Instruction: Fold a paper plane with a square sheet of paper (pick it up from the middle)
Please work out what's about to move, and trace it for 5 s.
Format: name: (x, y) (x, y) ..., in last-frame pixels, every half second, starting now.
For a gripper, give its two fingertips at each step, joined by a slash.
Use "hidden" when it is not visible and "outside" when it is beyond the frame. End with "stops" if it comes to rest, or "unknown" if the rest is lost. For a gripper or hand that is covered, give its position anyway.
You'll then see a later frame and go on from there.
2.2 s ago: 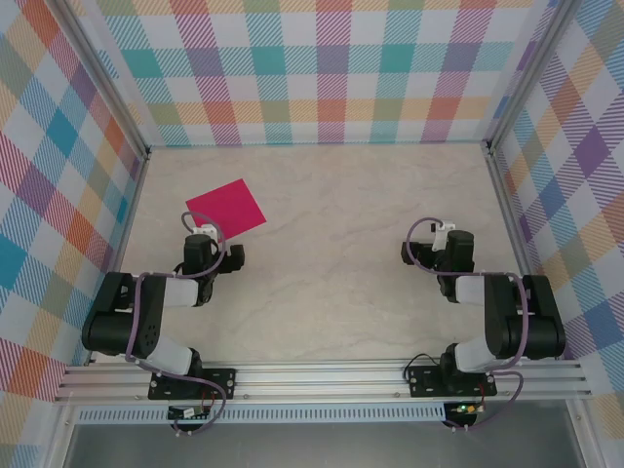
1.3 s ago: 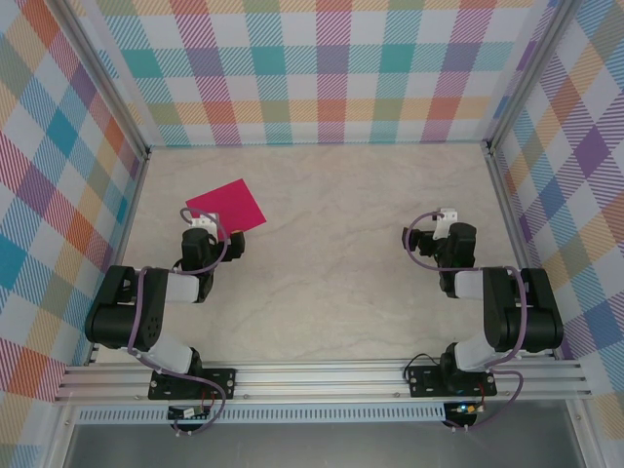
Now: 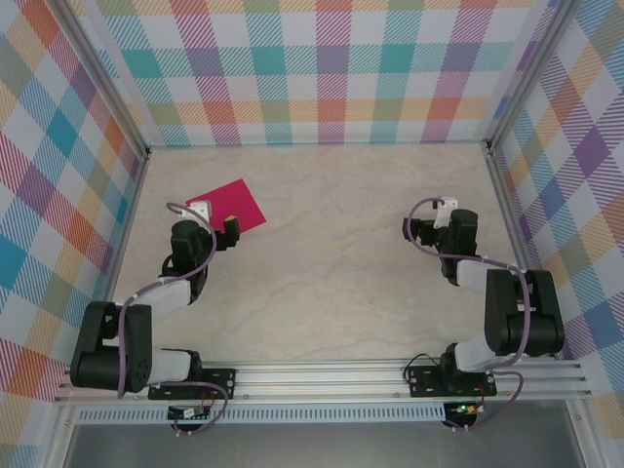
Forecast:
red square paper sheet: (225, 212) (225, 212) (225, 212) (227, 212) (244, 221) (292, 243) (296, 250) (296, 250) (308, 263) (317, 269) (328, 276)
robot's left gripper: (197, 221)/(230, 219) (198, 218)/(231, 214) (219, 207)/(243, 189) (226, 220)/(252, 205) (241, 233)/(266, 218) (289, 262)/(317, 256) (248, 249)/(278, 237) (227, 265)/(255, 250) (224, 271)/(251, 253) (232, 266)/(260, 253) (237, 268)/(266, 257)
robot's right gripper: (409, 219)/(440, 218) (407, 211)/(437, 211) (393, 216)/(413, 228) (365, 232)/(385, 243) (363, 246)/(385, 259) (359, 253)/(382, 266) (319, 253)/(343, 263) (290, 250)/(313, 259) (301, 266)/(324, 272) (315, 276)/(339, 281) (304, 274)/(327, 278)

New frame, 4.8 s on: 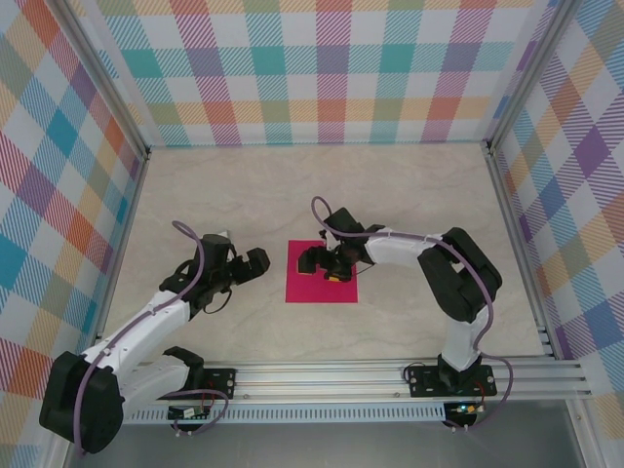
red square paper sheet: (322, 271) (337, 283) (337, 283) (337, 283) (337, 283) (337, 283) (337, 283) (337, 283) (337, 283) (329, 276) (318, 268)
robot's left gripper: (234, 270)/(263, 258) (242, 268)/(270, 257) (241, 264)/(267, 252) (223, 262)/(251, 250) (236, 273)/(265, 262) (240, 273)/(269, 262) stops
robot's right gripper: (301, 272)/(324, 277) (315, 286)/(340, 288) (328, 269)/(363, 271) (325, 269)/(360, 271) (320, 276)/(353, 278) (317, 279)/(350, 281) (319, 282)/(352, 284) (321, 282)/(351, 284) (324, 282)/(349, 284) (329, 282)/(342, 282) (319, 271)/(326, 272)

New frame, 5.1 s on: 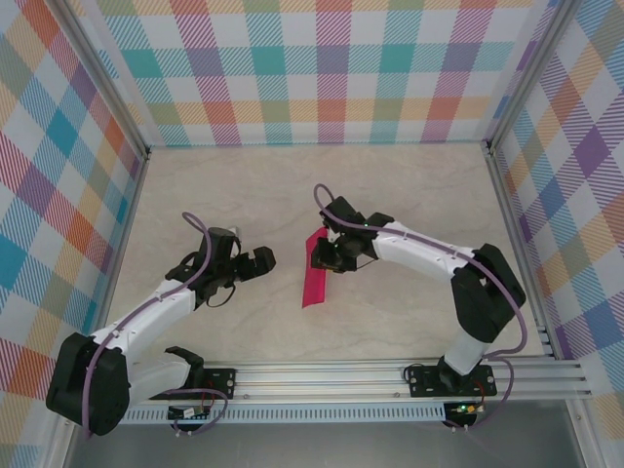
red square paper sheet: (316, 266) (306, 250) (322, 268) (327, 268) (323, 263) (314, 253) (313, 250) (314, 258) (315, 268) stops
robot's left gripper: (241, 268)/(270, 258) (245, 264)/(272, 253) (250, 270)/(277, 258) (261, 268)/(288, 258) (255, 265)/(284, 255) stops
robot's right gripper: (315, 266)/(322, 267) (306, 247)/(312, 250) (322, 264)/(330, 270) (334, 269)/(348, 275) (322, 254)/(330, 260) (316, 250)/(322, 255) (314, 236)/(319, 242) (316, 256)/(323, 262) (319, 267)/(331, 275) (311, 266)/(326, 272) (314, 260)/(320, 264)

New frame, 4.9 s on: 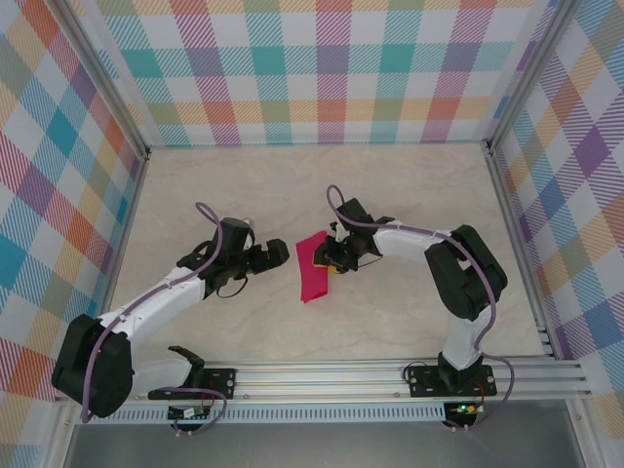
robot's left gripper: (256, 263)/(284, 253) (256, 263)/(284, 253) (256, 264)/(285, 254) (257, 266)/(286, 256) (259, 267)/(287, 257) (261, 268)/(289, 259) (262, 266)/(290, 257) (265, 265)/(290, 258) (266, 266)/(290, 259) stops
robot's right gripper: (315, 264)/(323, 268) (312, 253)/(318, 258) (320, 263)/(333, 272) (327, 265)/(343, 275) (328, 263)/(345, 274) (327, 260)/(343, 269) (326, 265)/(345, 272) stops

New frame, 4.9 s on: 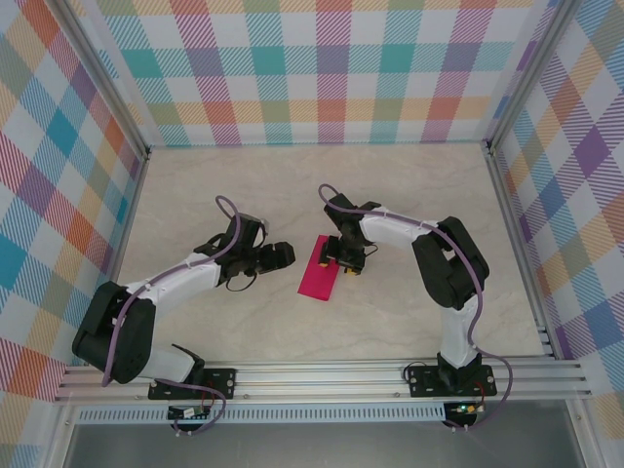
robot's left gripper: (270, 263)/(292, 257) (272, 262)/(294, 257) (277, 263)/(292, 259) (298, 262)/(298, 262) (313, 263)/(313, 263) stops
robot's right gripper: (325, 266)/(345, 272) (325, 266)/(345, 272) (324, 266)/(345, 272) (325, 266)/(345, 272) (325, 267)/(345, 273) (324, 266)/(345, 273) (335, 264)/(349, 270) (329, 263)/(329, 263) (330, 270)/(330, 270) (333, 276)/(333, 276) (330, 276)/(330, 276)

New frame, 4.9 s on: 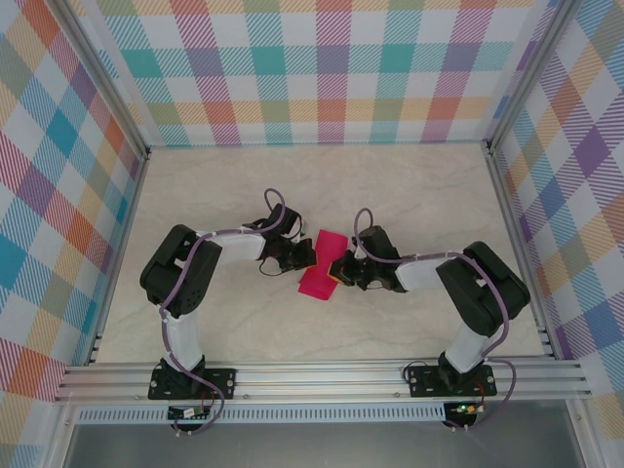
robot's right gripper: (329, 273)/(329, 273) (331, 281)/(331, 281) (324, 284)/(324, 284) (325, 285)/(325, 285) (324, 293)/(324, 293) (323, 298)/(323, 298) (323, 292)/(323, 292) (324, 295)/(324, 295) (331, 263)/(331, 263) (332, 270)/(332, 270) (335, 260)/(335, 260)

